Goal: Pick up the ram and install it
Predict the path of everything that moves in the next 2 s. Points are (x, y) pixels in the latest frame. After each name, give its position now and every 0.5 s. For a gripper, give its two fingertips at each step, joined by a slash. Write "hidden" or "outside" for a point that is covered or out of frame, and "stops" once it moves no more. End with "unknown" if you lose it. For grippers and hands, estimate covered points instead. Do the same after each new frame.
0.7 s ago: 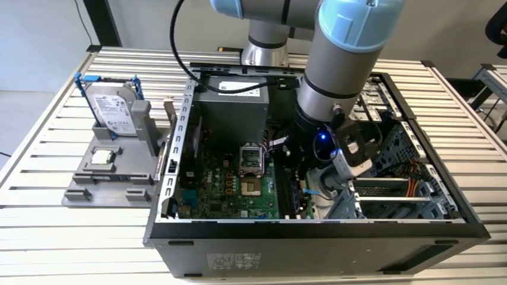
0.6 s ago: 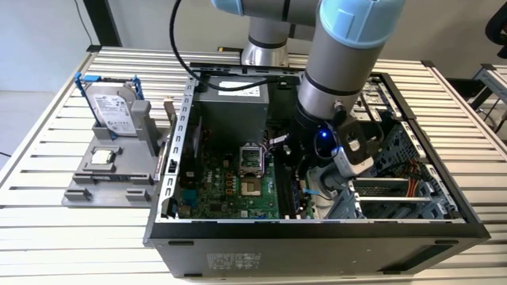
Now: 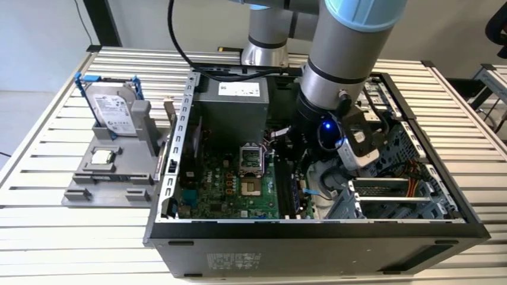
gripper: (322, 166)/(277, 165) (298, 169)/(298, 169) stops

